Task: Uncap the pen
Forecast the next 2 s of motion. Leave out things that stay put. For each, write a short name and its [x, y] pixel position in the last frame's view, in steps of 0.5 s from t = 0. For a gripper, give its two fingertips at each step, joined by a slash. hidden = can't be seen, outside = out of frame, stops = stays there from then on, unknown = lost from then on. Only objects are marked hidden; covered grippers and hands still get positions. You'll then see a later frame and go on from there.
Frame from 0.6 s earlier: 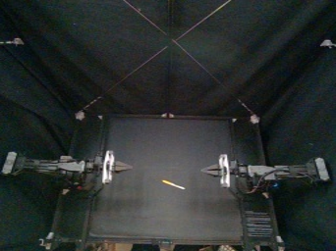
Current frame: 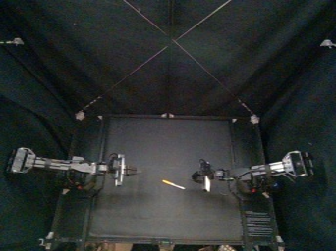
white pen with yellow cap: [173, 184] [173, 184] [173, 185] [171, 179] [169, 174]
left gripper: [142, 170]/[142, 172] [144, 171]/[144, 172] [144, 171]/[144, 172] [151, 171]/[151, 173] [157, 170]/[157, 175]
right gripper: [192, 176]/[192, 180] [181, 184]/[179, 192] [179, 185]/[178, 188] [176, 179]/[176, 181] [174, 174]/[174, 176]

